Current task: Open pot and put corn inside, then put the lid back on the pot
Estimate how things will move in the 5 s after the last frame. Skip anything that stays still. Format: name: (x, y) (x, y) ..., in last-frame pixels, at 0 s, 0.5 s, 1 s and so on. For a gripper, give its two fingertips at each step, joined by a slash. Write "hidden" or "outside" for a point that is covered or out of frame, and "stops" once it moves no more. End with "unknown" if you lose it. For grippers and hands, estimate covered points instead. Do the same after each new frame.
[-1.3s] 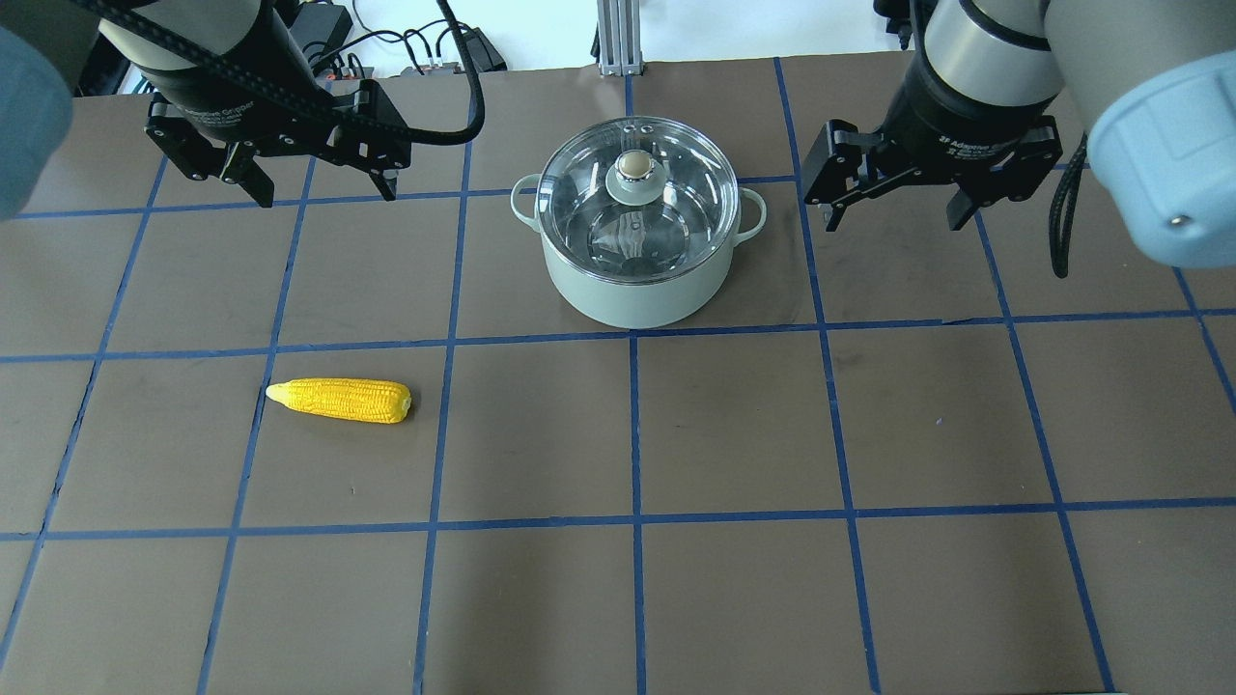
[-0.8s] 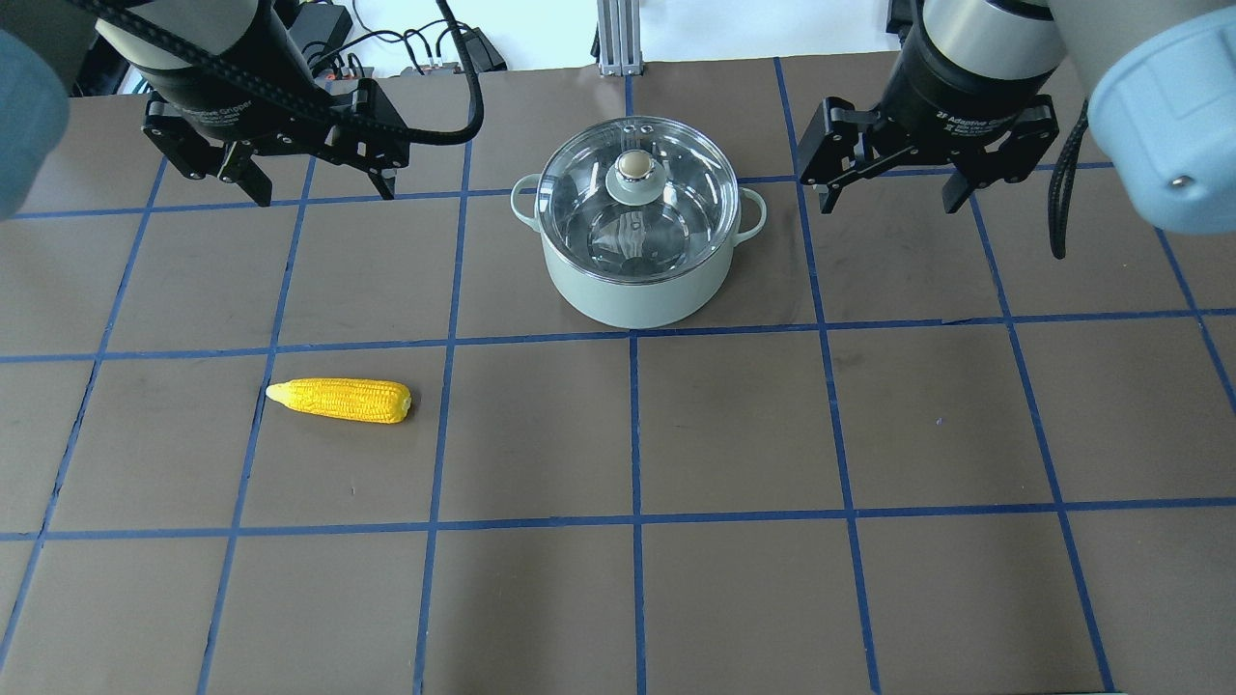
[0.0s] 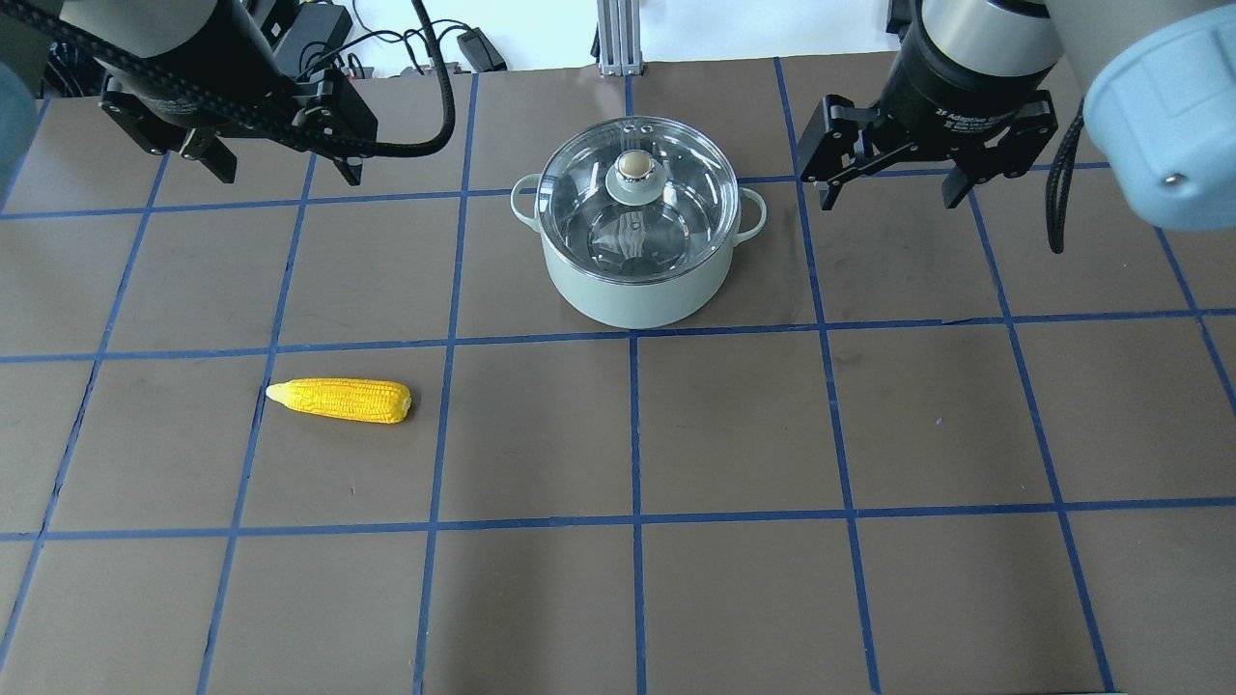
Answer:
robot's left gripper: (248, 176)/(363, 176) (217, 212)/(329, 196) (242, 265)/(333, 212) (234, 301)/(300, 228) (263, 322)/(302, 246) (292, 345)/(323, 273) (311, 368)/(339, 299) (328, 393)/(352, 327) (338, 413)/(359, 350) (324, 419)/(343, 359) (331, 420)/(348, 360)
robot's right gripper: (831, 198)/(944, 197) (833, 200)/(943, 197) (833, 204)/(942, 200) (833, 201)/(944, 196) (805, 149)/(908, 145) (664, 125)/(747, 129) (608, 152)/(684, 157) (609, 164)/(676, 166) (616, 169)/(668, 171) (623, 171)/(663, 173) (624, 149)/(666, 150)

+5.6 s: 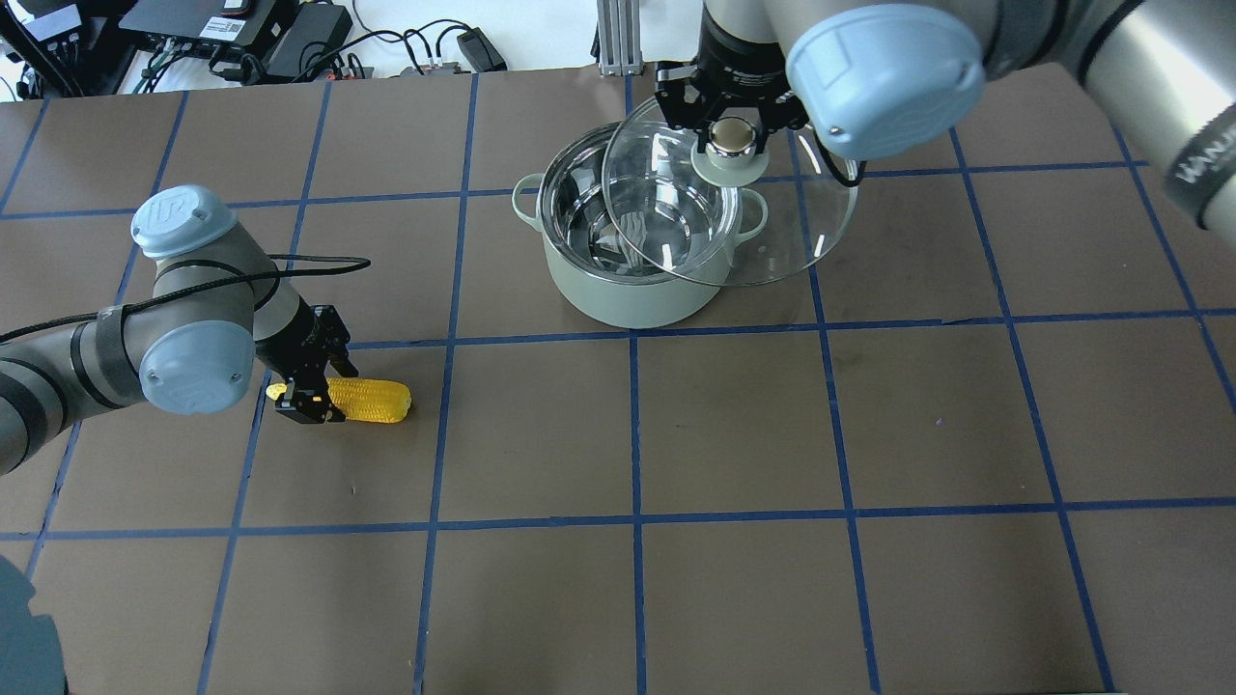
yellow corn cob: (342, 400) (341, 395) (305, 374) (317, 328) (365, 263) (478, 207) (545, 179) (585, 161) (610, 158) (627, 169) (634, 176)
glass pot lid with knob: (730, 187) (787, 215) (826, 237) (844, 246) (847, 244) (850, 242) (853, 243) (865, 243) (873, 246) stops
robot's left gripper: (336, 421)/(350, 372) (341, 410)/(348, 384) (319, 402)/(325, 382) (293, 337)/(298, 316) (388, 255)/(385, 234) (499, 216)/(494, 194) (552, 191)/(548, 168) (591, 178)/(587, 155) (618, 173)/(615, 151) (633, 185)/(630, 163) (635, 188)/(632, 166)
robot's right gripper: (703, 144)/(753, 144) (790, 201)/(846, 200) (811, 205)/(867, 203) (818, 203)/(875, 200) (821, 199)/(878, 196) (822, 198)/(880, 195) (824, 199)/(882, 197) (837, 198)/(895, 196) (848, 202)/(907, 201) stops

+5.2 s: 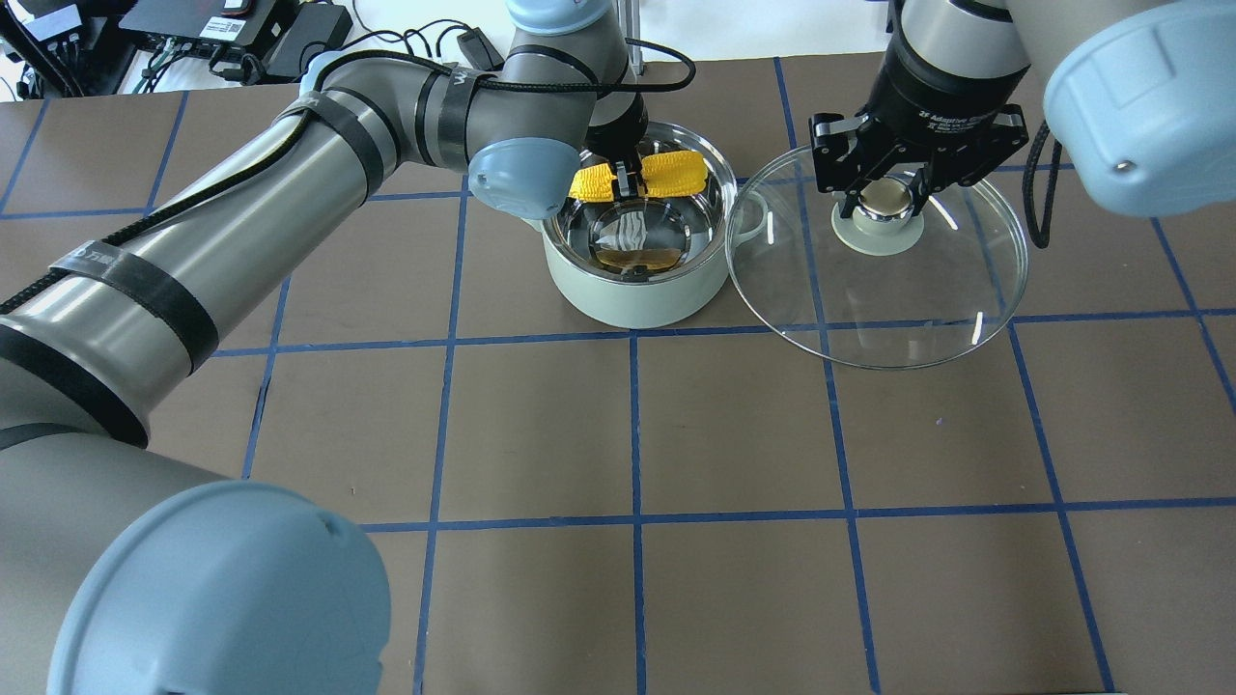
yellow corn cob: (635, 178) (635, 184) (637, 197) (638, 210) (639, 222) stops
glass pot lid with knob: (877, 255) (877, 255) (873, 249) (869, 243) (858, 234) (793, 201) (726, 174) (650, 178) (645, 187) (641, 194) (638, 197)
robot's left gripper: (636, 190)/(633, 169) (637, 197)/(634, 175) (638, 214)/(629, 168) (637, 206)/(629, 157) (619, 179)/(626, 128) (496, 162)/(528, 115) (330, 125)/(397, 88) (239, 123)/(353, 100) (236, 123)/(352, 118) (264, 92)/(374, 97) (246, 77)/(355, 83)
robot's right gripper: (849, 207)/(908, 205) (848, 207)/(907, 205) (843, 205)/(901, 203) (845, 203)/(904, 201) (838, 193)/(896, 191) (815, 157)/(869, 159) (696, 134)/(743, 139) (630, 147)/(672, 153) (630, 157)/(670, 162) (628, 160)/(668, 165) (620, 166)/(660, 170)

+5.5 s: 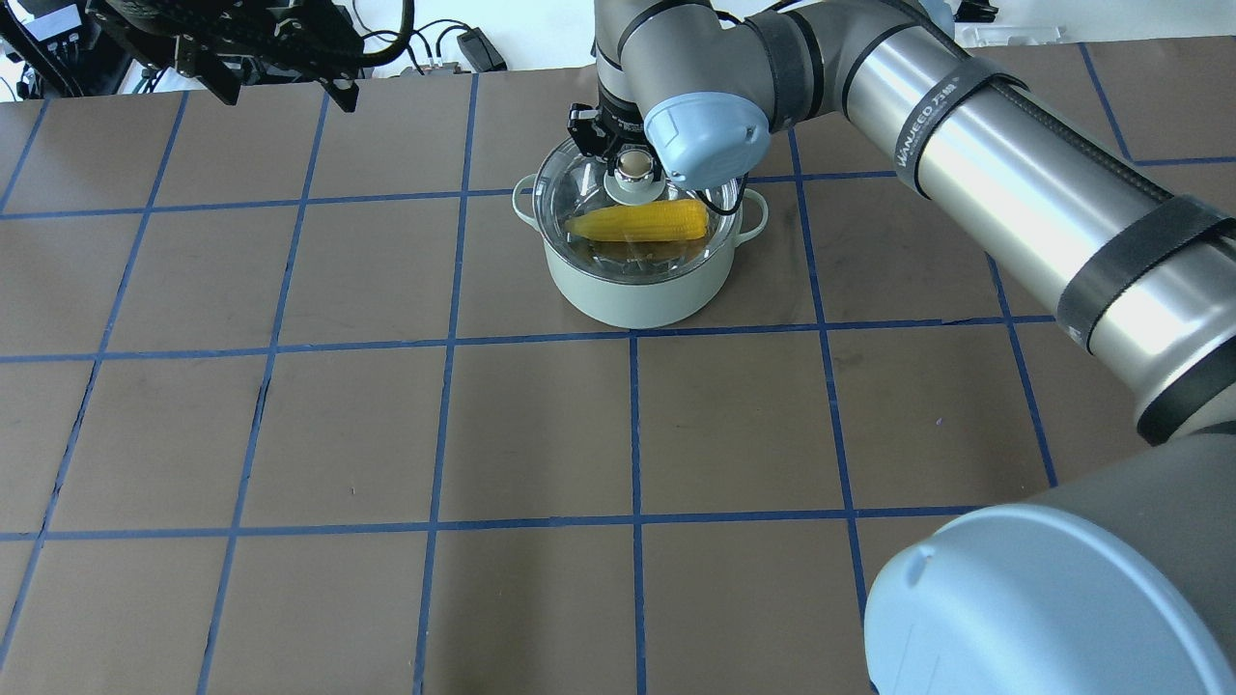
robot's left gripper: (240, 97)/(349, 103) (249, 119)/(356, 125) stops

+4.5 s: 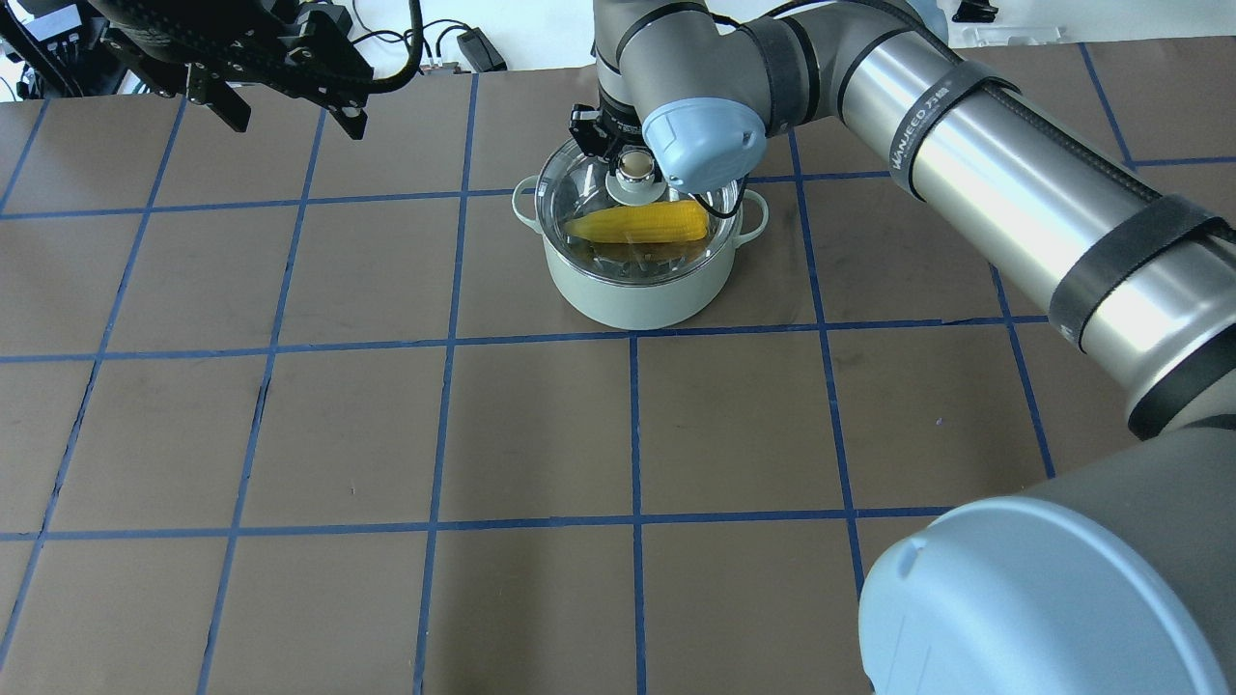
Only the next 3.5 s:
robot's right gripper: (621, 170)/(661, 175) (622, 170)/(662, 174) (622, 171)/(662, 176) (625, 170)/(665, 175) (625, 168)/(665, 173) (624, 166)/(705, 171) (737, 197)/(835, 199) (831, 242)/(944, 243)

